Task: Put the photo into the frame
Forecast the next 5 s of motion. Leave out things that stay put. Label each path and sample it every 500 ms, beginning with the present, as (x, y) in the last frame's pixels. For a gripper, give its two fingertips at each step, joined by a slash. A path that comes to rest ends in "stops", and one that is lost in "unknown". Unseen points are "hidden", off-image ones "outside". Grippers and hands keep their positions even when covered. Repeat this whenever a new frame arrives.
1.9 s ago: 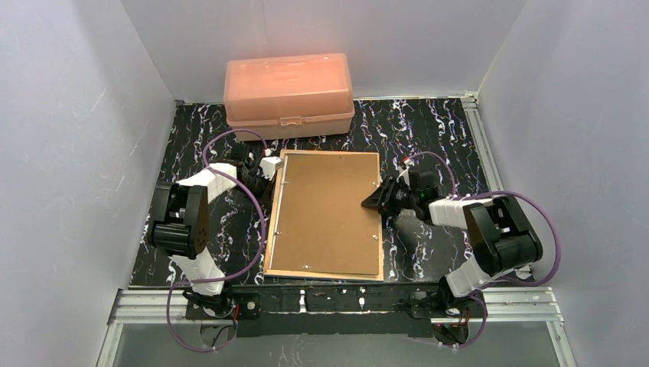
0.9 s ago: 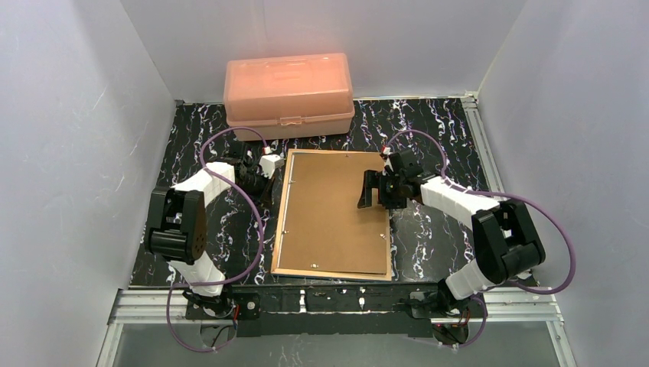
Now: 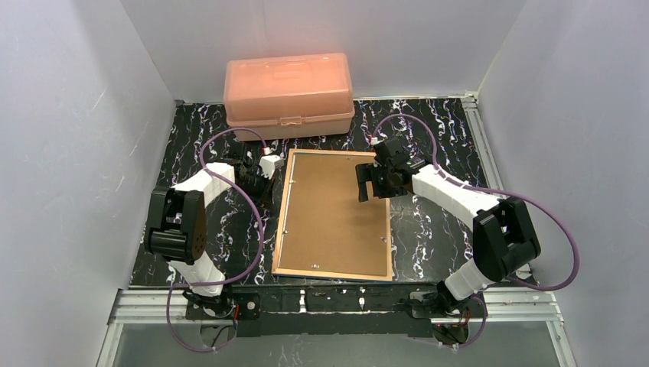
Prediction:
robot's right gripper: (361, 199)/(387, 195) (362, 182)/(387, 178) (364, 191)/(388, 190) (366, 201)/(389, 203) (368, 223)/(389, 227) (366, 223)/(387, 228) (365, 223)/(386, 228) (369, 224)/(389, 228) (367, 235)/(388, 238) (366, 236)/(386, 239) (340, 220)/(353, 218)

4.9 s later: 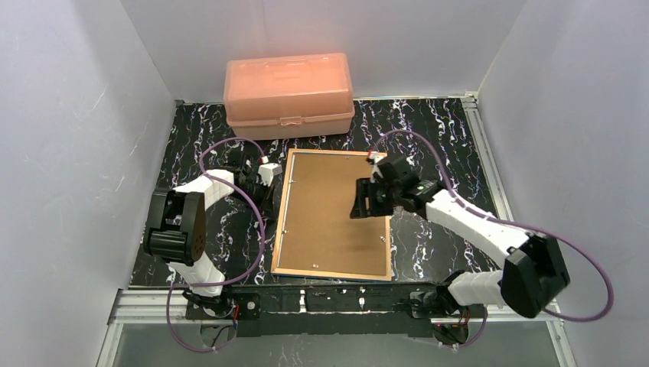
brown backing board: (335, 214) (335, 214) (335, 214) (335, 214) (335, 214) (334, 214) (332, 212) (327, 202) (322, 192) stops
robot's right gripper: (351, 216)/(366, 215) (345, 198)/(367, 198) (365, 206)/(389, 208) (367, 216)/(389, 219) (365, 217)/(387, 220) (363, 216)/(384, 221) (363, 210)/(382, 217) (360, 197)/(376, 206) (353, 171)/(357, 179) (346, 185)/(349, 193) (348, 187)/(349, 188)

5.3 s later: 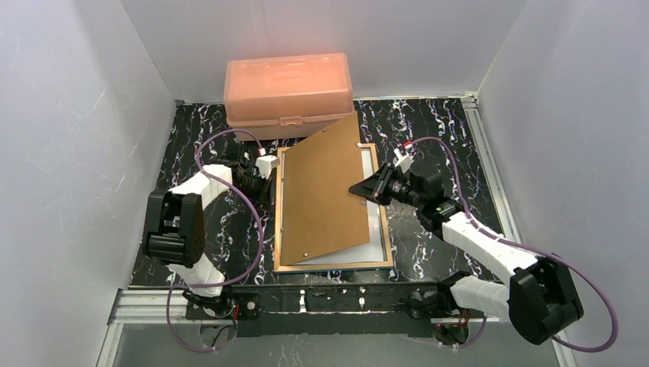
brown backing board: (324, 192) (327, 190) (328, 189) (328, 194) (330, 196) (332, 194) (332, 185) (332, 176) (326, 148) (317, 145) (312, 155)
robot's left gripper: (271, 210)/(271, 210) (261, 188)/(261, 188) (263, 200)/(263, 200) (283, 205)/(284, 205) (283, 206)/(283, 206) (283, 206)/(284, 206) (285, 205)/(285, 205) (275, 202)/(276, 203) (247, 182)/(251, 184) (220, 130)/(227, 132) (227, 133)/(234, 134)
robot's right gripper: (350, 187)/(351, 189) (355, 185)/(356, 186) (355, 185)/(356, 186) (354, 191)/(355, 192) (353, 191)/(354, 192) (354, 190)/(355, 191) (364, 175)/(365, 176) (368, 179)/(369, 179) (368, 155)/(368, 155) (363, 159)/(363, 159) (360, 164)/(360, 164)

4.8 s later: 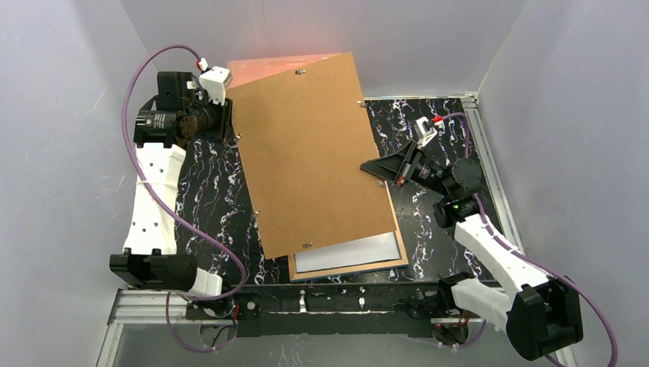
brown backing board: (313, 156) (309, 154) (305, 153) (304, 153) (304, 151) (304, 151) (304, 150) (309, 153) (333, 166) (339, 183) (340, 193)
robot's left gripper: (225, 130)/(232, 132) (231, 138)/(238, 140) (228, 140)/(235, 142) (235, 155)/(242, 158) (238, 169)/(244, 171) (228, 173)/(235, 176) (234, 182)/(240, 185) (241, 190)/(248, 194) (239, 196)/(257, 206) (244, 192)/(262, 201) (251, 193)/(265, 201)
robot's right gripper: (361, 164)/(361, 164) (357, 162)/(357, 162) (346, 165)/(346, 165) (346, 164)/(346, 164) (346, 160)/(346, 161) (346, 161)/(346, 161) (346, 158)/(346, 159) (351, 159)/(351, 159) (374, 167)/(374, 168) (373, 186)/(374, 187) (376, 186)/(376, 186)

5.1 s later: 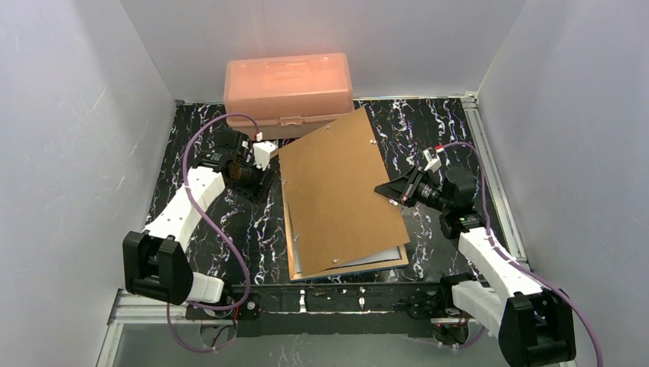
robot's left gripper: (252, 193)/(266, 200) (257, 197)/(270, 203) (262, 197)/(272, 202) (267, 199)/(274, 202) (272, 202)/(278, 205) (275, 205)/(279, 207) (273, 205)/(277, 207) (273, 204)/(276, 206) (273, 205)/(277, 207) (275, 207)/(278, 209) (278, 208)/(282, 209)

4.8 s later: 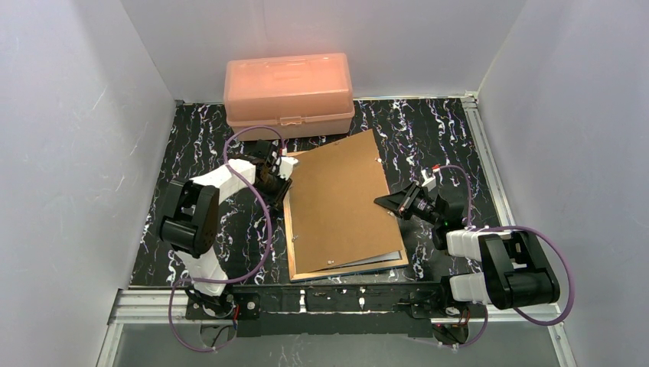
robot's right gripper: (376, 199)/(376, 200) (376, 199)/(376, 199) (375, 200)/(375, 201) (374, 204)/(374, 204) (372, 210)/(378, 213) (369, 215)/(386, 219) (374, 215)/(394, 217) (374, 199)/(386, 201) (367, 184)/(374, 185) (362, 170)/(376, 170) (368, 175)/(382, 174)

